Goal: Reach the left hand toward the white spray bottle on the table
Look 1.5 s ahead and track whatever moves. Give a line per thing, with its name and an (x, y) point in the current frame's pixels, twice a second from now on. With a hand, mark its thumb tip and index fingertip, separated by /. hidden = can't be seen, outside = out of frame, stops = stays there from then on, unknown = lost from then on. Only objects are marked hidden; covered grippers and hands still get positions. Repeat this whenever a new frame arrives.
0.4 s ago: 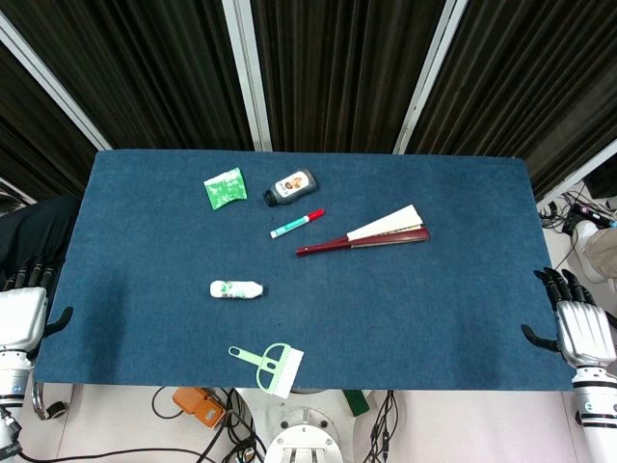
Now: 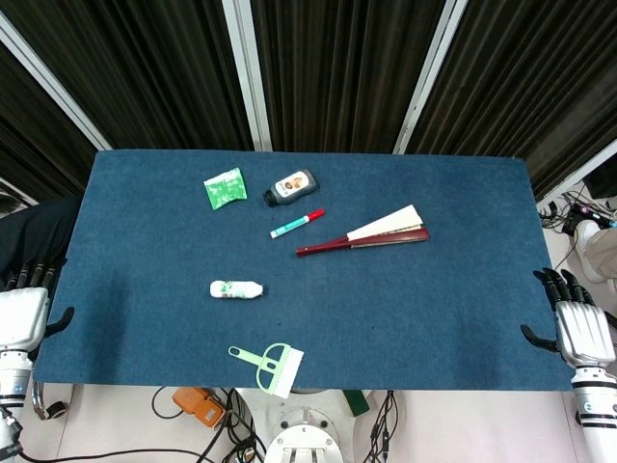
left robot hand: (71, 309)/(64, 259) (114, 317)/(115, 270) (193, 316)/(203, 271) (218, 313)/(230, 270)

